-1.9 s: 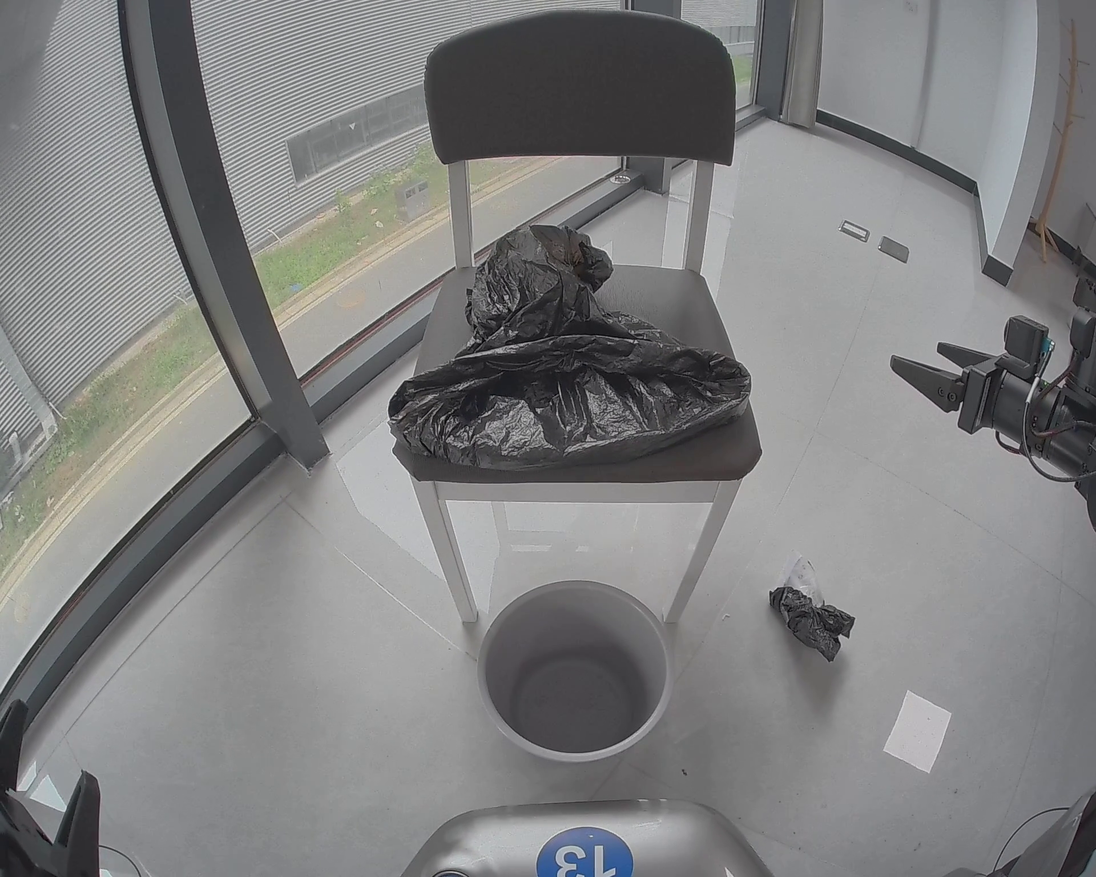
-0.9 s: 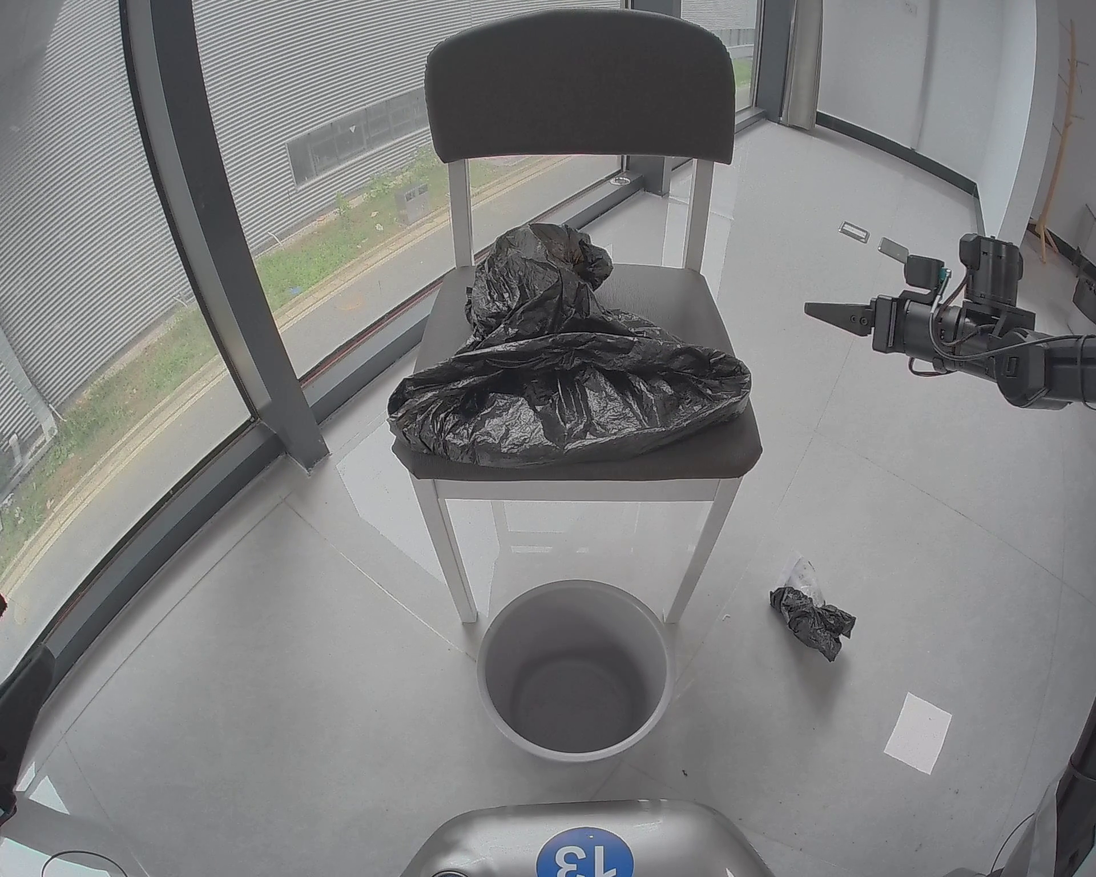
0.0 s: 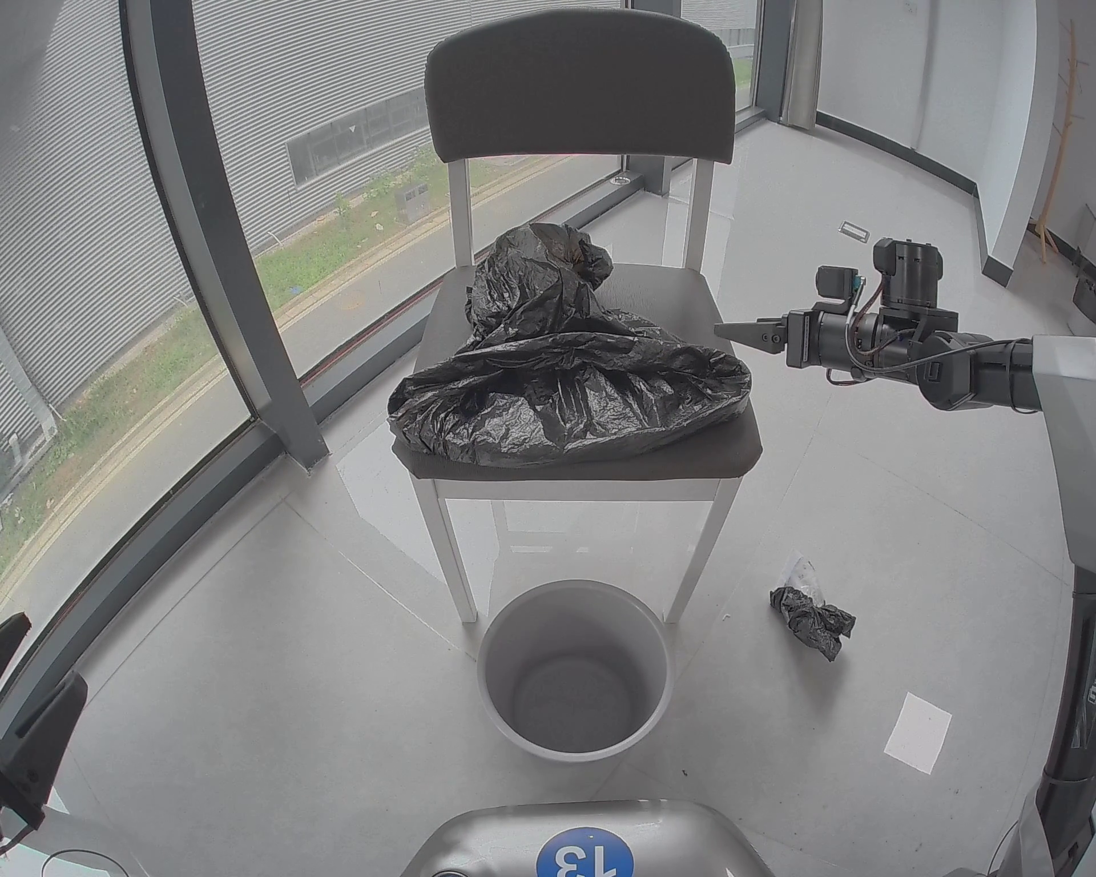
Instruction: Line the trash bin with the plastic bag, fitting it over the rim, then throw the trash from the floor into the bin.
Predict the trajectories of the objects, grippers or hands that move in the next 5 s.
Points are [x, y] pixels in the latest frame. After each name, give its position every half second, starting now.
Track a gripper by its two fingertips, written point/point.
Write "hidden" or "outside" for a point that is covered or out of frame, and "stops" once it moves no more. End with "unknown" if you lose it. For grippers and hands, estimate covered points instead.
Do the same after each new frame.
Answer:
robot's left gripper: [35, 622]/[90, 683] [31, 624]/[85, 692] [35, 633]/[90, 703] [25, 597]/[75, 664] [167, 419]/[237, 444] [435, 328]/[537, 332] [494, 356]/[578, 357] [394, 300]/[474, 283] [351, 328]/[427, 325] [343, 376]/[417, 378] [340, 398]/[415, 402]
robot's right gripper: [722, 329]/[763, 325] [707, 351]/[747, 346] [693, 378]/[718, 373] [702, 378]/[705, 377] [709, 378]/[711, 378] [707, 378]/[709, 377] [705, 382]/[708, 382] [706, 387]/[708, 387] stops

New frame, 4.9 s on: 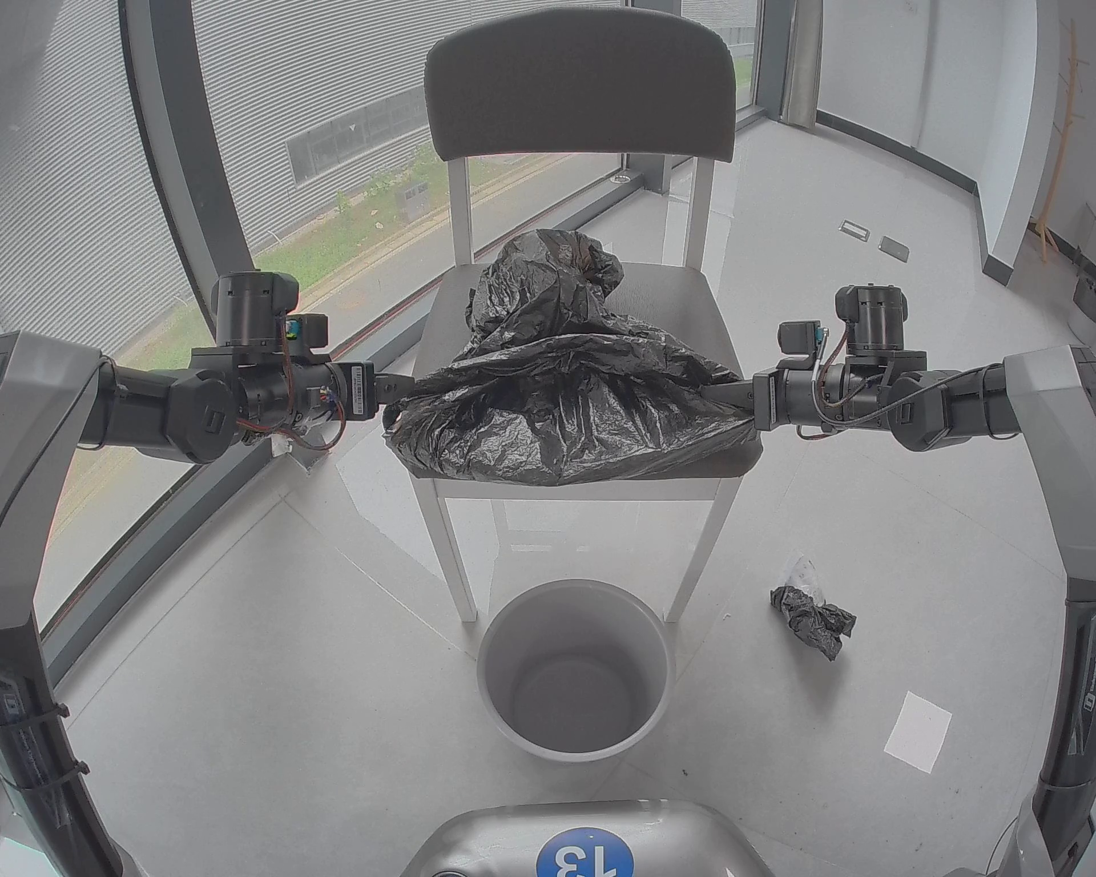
large black plastic bag: [567, 375] [569, 376] [570, 377] [570, 380] [563, 392] [536, 436] [481, 530] [461, 650] [497, 664] [543, 653] [577, 652]
robot's left gripper: [340, 389]/[414, 390] [344, 411]/[419, 416] [366, 418]/[441, 426] [403, 427]/[406, 427] [391, 431]/[394, 431] [354, 453]/[358, 453] [276, 541]/[280, 542] [198, 601]/[201, 604] [249, 615]/[252, 618] [363, 585]/[367, 587] [421, 596]/[425, 598]
robot's right gripper: [706, 392]/[708, 391] [707, 392]/[709, 391] [706, 392]/[708, 391] [707, 390]/[709, 390] [704, 382]/[707, 382] [684, 404]/[686, 403] [646, 484]/[649, 481] [680, 609]/[682, 604] [709, 651]/[712, 646] [738, 617]/[741, 614] [735, 634]/[738, 632]

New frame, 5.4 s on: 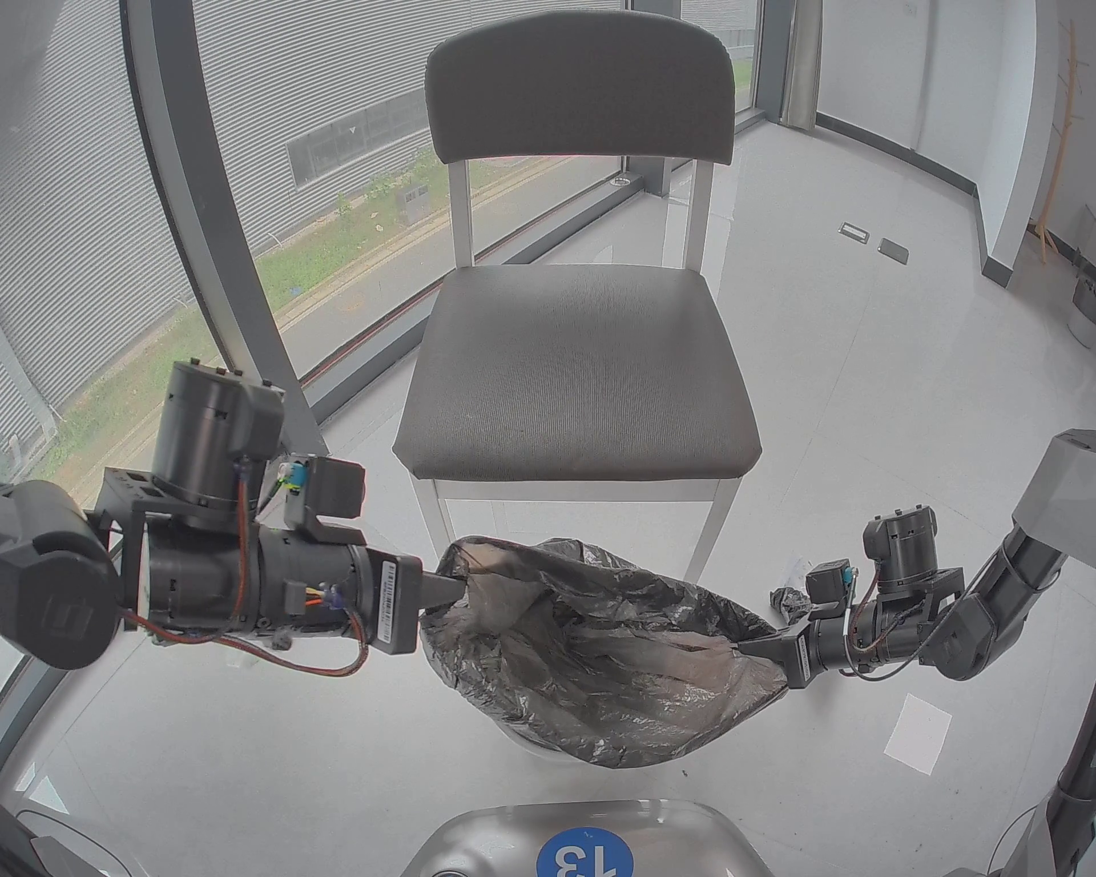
large black plastic bag: [599, 653] [625, 666] [635, 670] [637, 653] [628, 633] [610, 632] [582, 624] [555, 617] [545, 619] [556, 633] [566, 640]
robot's left gripper: [461, 591]/[465, 593] [501, 623]/[506, 624] [494, 651]/[498, 652] [505, 640]/[509, 641] [491, 610]/[495, 610] [486, 612]/[490, 612] [462, 600]/[465, 600] [410, 593]/[413, 593] [406, 604]/[409, 604] [422, 618]/[425, 619] [428, 634]/[431, 634]
robot's right gripper: [744, 645]/[746, 643] [761, 673]/[764, 671] [777, 663]/[779, 661] [771, 614]/[773, 612] [742, 607]/[745, 605] [725, 610]/[728, 608] [713, 611]/[716, 610] [684, 594]/[687, 593] [662, 597]/[664, 596] [675, 616]/[678, 616] [692, 620]/[695, 619]

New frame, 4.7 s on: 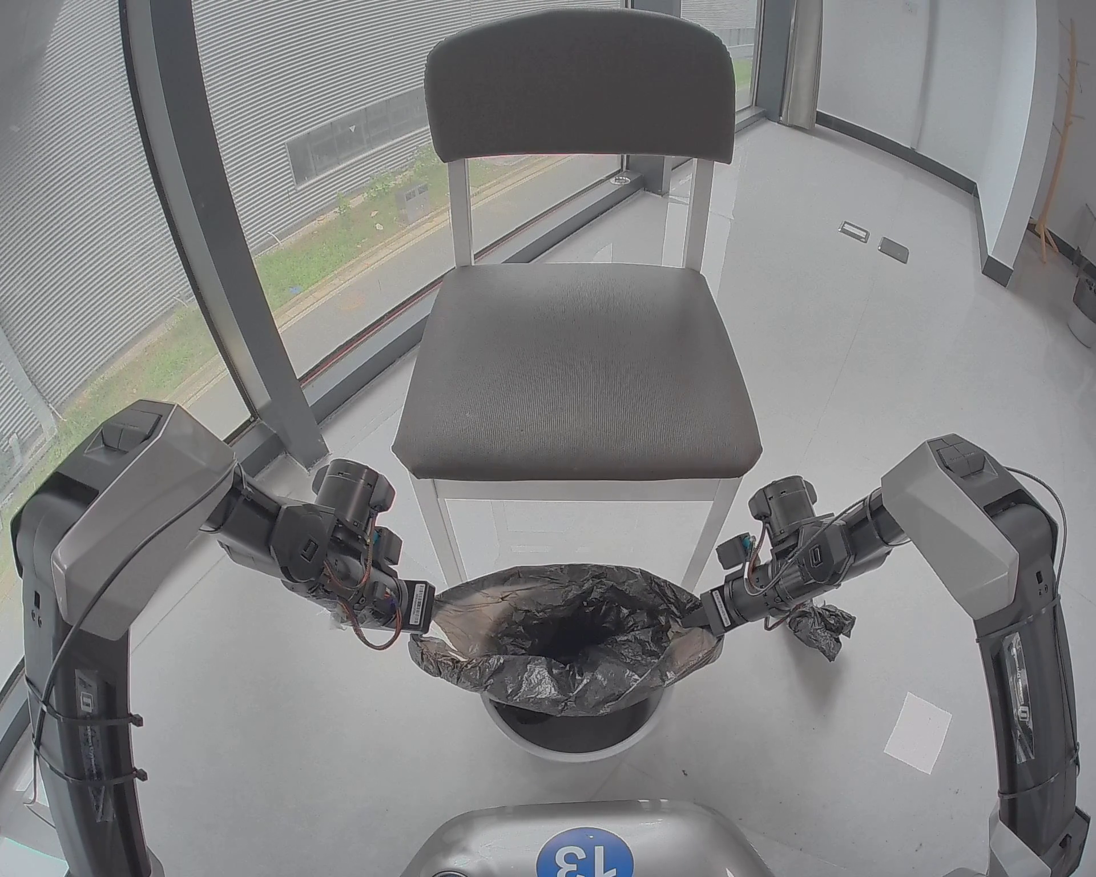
large black plastic bag: [565, 639] [569, 639] [575, 638] [570, 655] [562, 656] [556, 659] [562, 668] [567, 675] stops
robot's left gripper: [427, 628]/[430, 628] [430, 629]/[433, 629] [469, 600]/[472, 600] [437, 640]/[440, 641] [397, 661]/[401, 662] [368, 668]/[438, 678] [356, 674]/[429, 686] [414, 722]/[490, 748] [493, 722]/[569, 756] [554, 661]/[631, 686] [546, 643]/[621, 665]
robot's right gripper: [686, 622]/[688, 621] [694, 617]/[712, 609] [685, 617]/[730, 600] [686, 616]/[731, 597] [679, 613]/[724, 593] [669, 612]/[715, 590] [646, 612]/[693, 584] [662, 616]/[709, 587] [694, 625]/[740, 597] stops

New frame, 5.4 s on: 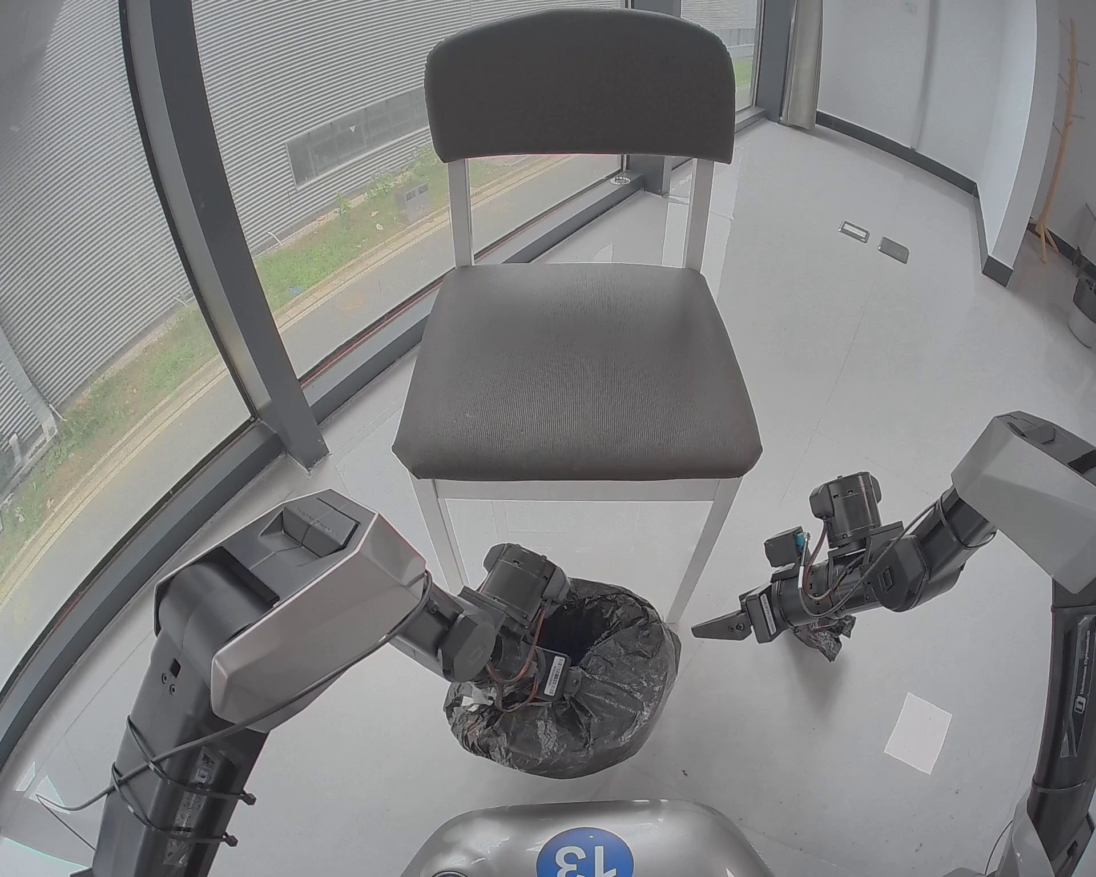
robot's left gripper: [504, 665]/[577, 687] [473, 705]/[549, 732] [507, 668]/[583, 690] [513, 663]/[588, 683] [560, 676]/[635, 692] [593, 712]/[673, 731] [578, 639]/[655, 651] [572, 651]/[645, 664] [660, 696]/[739, 703] [619, 657]/[697, 662] [559, 631]/[639, 634]
robot's right gripper: [697, 628]/[743, 599] [703, 628]/[748, 600] [712, 627]/[758, 600] [714, 627]/[760, 601] [718, 627]/[764, 601] [720, 630]/[766, 604] [720, 625]/[766, 599] [720, 620]/[766, 594] [727, 616]/[772, 592] [734, 615]/[778, 592] [749, 618]/[793, 594]

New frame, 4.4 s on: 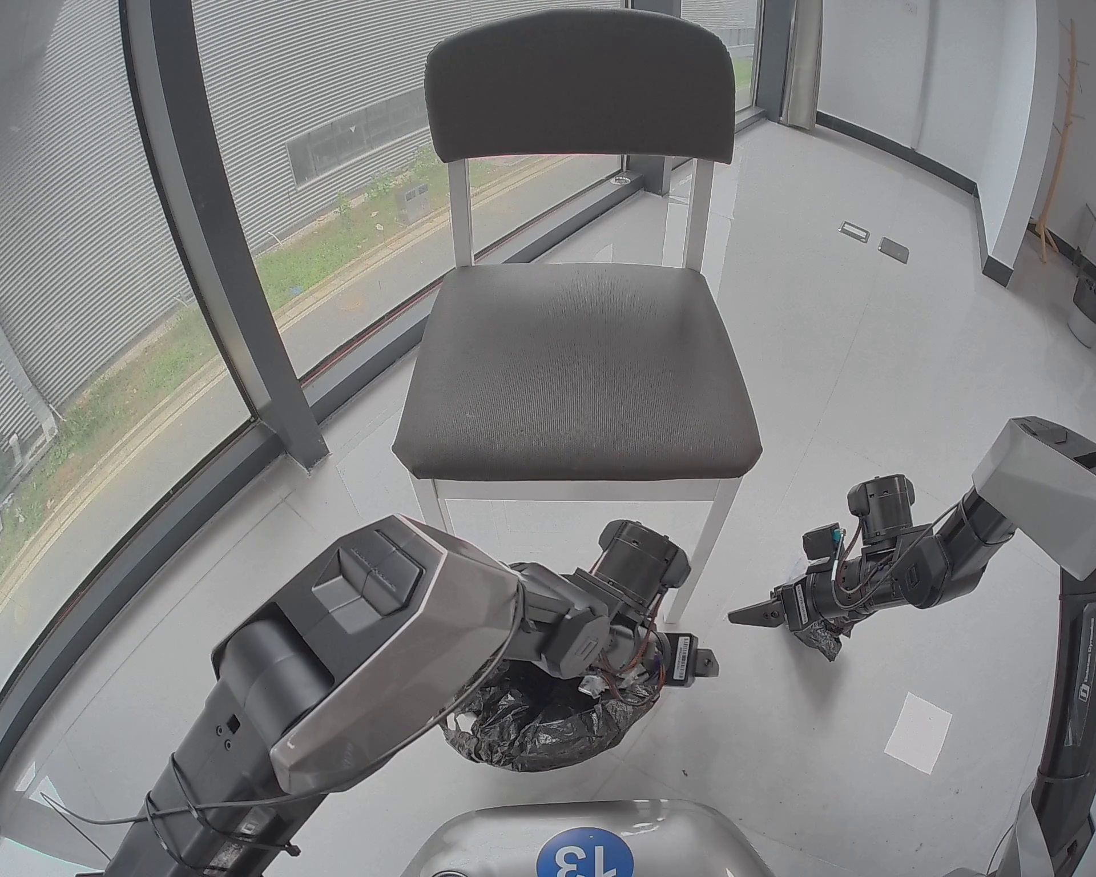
crumpled black and white trash: [810, 612] [810, 612] [810, 612] [810, 612] [810, 612] [810, 612] [810, 612] [810, 612] [811, 614] [813, 624] [815, 634]
robot's left gripper: [635, 671]/[715, 677] [569, 631]/[647, 634] [508, 599]/[599, 609] [449, 530]/[554, 546] [446, 528]/[557, 553] [449, 518]/[562, 543] [459, 541]/[571, 571] [478, 544]/[589, 573] [485, 564]/[594, 594] [485, 577]/[592, 609] [484, 578]/[590, 609]
robot's right gripper: [733, 614]/[778, 591] [743, 617]/[787, 594] [798, 619]/[841, 594] [885, 621]/[929, 602] [891, 639]/[935, 621] [893, 605]/[936, 588] [875, 557]/[916, 547] [837, 538]/[878, 529] [791, 634]/[833, 626] [799, 657]/[839, 650] [827, 664]/[831, 663]

